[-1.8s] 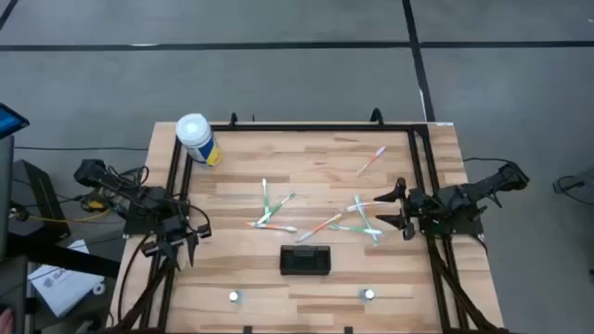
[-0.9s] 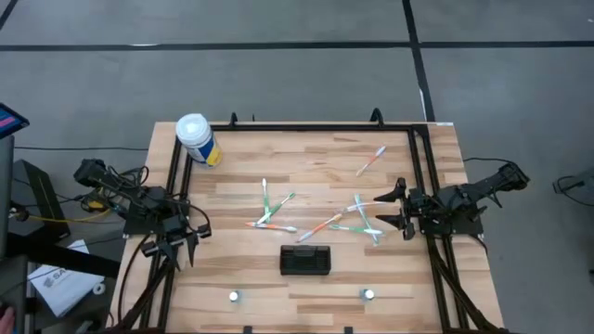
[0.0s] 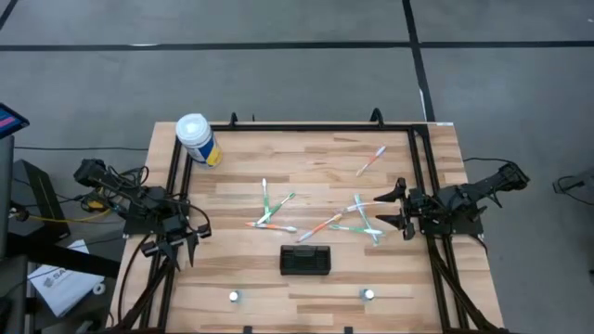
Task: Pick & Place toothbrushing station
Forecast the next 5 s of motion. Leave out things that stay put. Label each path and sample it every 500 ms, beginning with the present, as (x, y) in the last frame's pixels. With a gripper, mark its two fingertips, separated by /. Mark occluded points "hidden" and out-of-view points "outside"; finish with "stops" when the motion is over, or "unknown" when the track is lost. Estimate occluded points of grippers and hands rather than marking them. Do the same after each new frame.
robot's left gripper: (192, 268)/(181, 272) (192, 268)/(181, 272) (192, 268)/(181, 272) (192, 268)/(181, 272) (192, 268)/(181, 272) (192, 268)/(181, 272) (196, 264)/(186, 269) (195, 263)/(185, 269) (220, 229)/(215, 239) (233, 190)/(232, 197) (232, 188)/(232, 195)

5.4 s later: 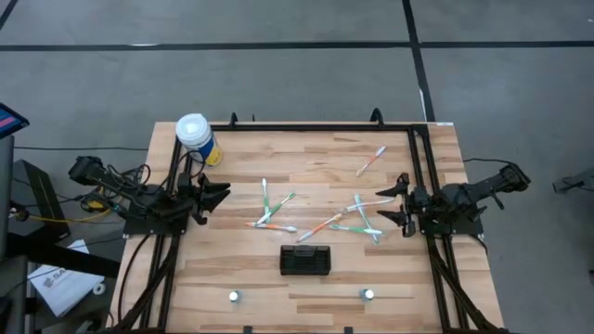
robot's left gripper: (231, 185)/(231, 191) (225, 178)/(224, 184) (209, 174)/(204, 180) (246, 183)/(246, 192) (286, 221)/(287, 231) (289, 247)/(289, 255) (282, 260)/(283, 269) (284, 263)/(284, 273) stops
robot's right gripper: (377, 209)/(376, 193) (395, 191)/(390, 176) (403, 164)/(397, 158) (366, 165)/(367, 154) (379, 208)/(382, 198) (385, 277)/(387, 267) (357, 301)/(361, 292) (367, 304)/(371, 298) (374, 305)/(379, 297) (367, 295)/(374, 287) (368, 294)/(375, 287)

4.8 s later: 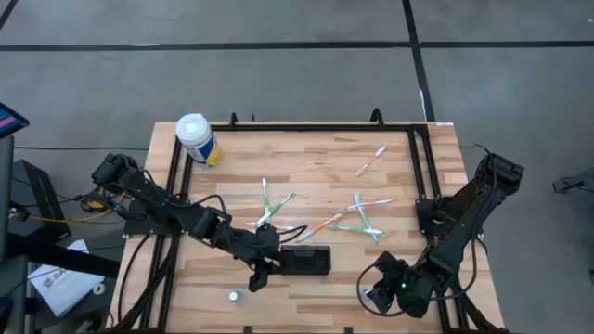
small blue mouthwash bottle: (367, 294) (365, 295) (363, 296) (360, 297) (357, 298) (357, 302) (357, 307) (358, 305) hidden hidden hidden
robot's left gripper: (287, 263)/(287, 272) (285, 263)/(285, 272) (285, 264)/(285, 273) (286, 262)/(286, 272) (292, 248)/(292, 257) (295, 230)/(297, 240) (300, 244)/(303, 253) (304, 242)/(306, 251) (304, 232)/(306, 241) (303, 228)/(305, 238) (300, 228)/(302, 238)
robot's right gripper: (368, 295)/(375, 287) (368, 293)/(375, 285) (361, 302)/(368, 295) (364, 300)/(368, 296) (354, 304)/(354, 292) (368, 302)/(363, 292) (358, 315)/(352, 305) (356, 311)/(350, 301) (363, 320)/(356, 311) (360, 315)/(353, 306) (354, 298)/(348, 291)

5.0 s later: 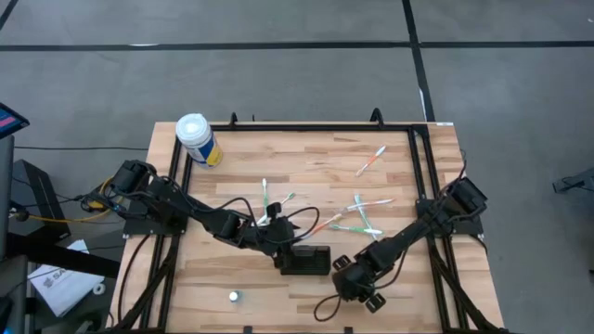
small blue mouthwash bottle: hidden hidden hidden (331, 281) (296, 259) (301, 261) (321, 262) (306, 266) (301, 262) (301, 261) (304, 259)
robot's left gripper: (300, 228)/(302, 238) (299, 227)/(301, 236) (307, 223)/(310, 232) (299, 190)/(301, 196) (283, 179)/(284, 186) (281, 184)/(282, 191) (291, 201)/(292, 207) stops
robot's right gripper: (354, 298)/(348, 291) (346, 288)/(343, 284) (344, 307)/(341, 303) (318, 279)/(317, 273) (283, 231)/(285, 227) (297, 248)/(300, 244) (321, 247)/(324, 244) (306, 252)/(309, 249) (301, 249)/(304, 246) (300, 247)/(304, 244) (306, 248)/(309, 245)

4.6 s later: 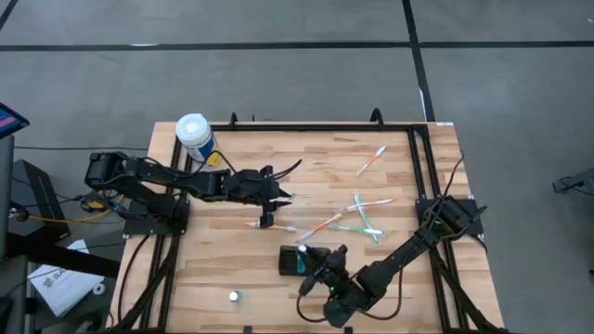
robot's left gripper: (291, 197)/(292, 203) (293, 197)/(293, 203) (293, 192)/(293, 198) (294, 192)/(294, 198) (294, 194)/(294, 199) (294, 193)/(295, 199) (294, 197)/(294, 202) (294, 227)/(293, 227) (304, 224)/(304, 224) (309, 230)/(309, 230) (311, 235)/(311, 235)
robot's right gripper: (300, 249)/(303, 246) (306, 248)/(309, 245) (307, 242)/(310, 239) (308, 242)/(311, 240) (304, 246)/(313, 240) (305, 246)/(313, 240) (315, 230)/(322, 224) (334, 208)/(339, 203) (341, 217)/(341, 217) (342, 225)/(342, 225) (342, 228)/(342, 228)

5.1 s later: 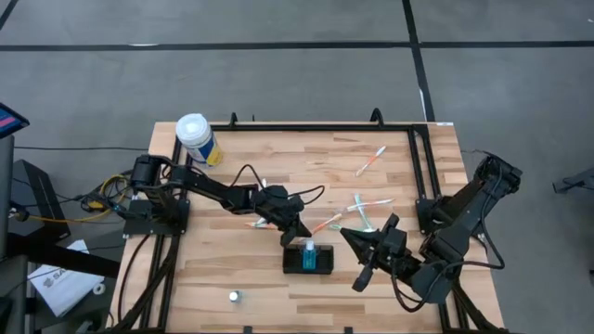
robot's left gripper: (311, 236)/(311, 236) (312, 241)/(312, 241) (320, 243)/(320, 243) (311, 216)/(311, 217) (263, 240)/(261, 252) (235, 264)/(239, 274) (240, 288)/(246, 295) (234, 292)/(240, 300) (230, 294)/(238, 301) stops
robot's right gripper: (342, 229)/(342, 229) (341, 230)/(341, 230) (342, 230)/(342, 230) (346, 225)/(346, 225) (355, 219)/(355, 219) (354, 222)/(358, 212) stops

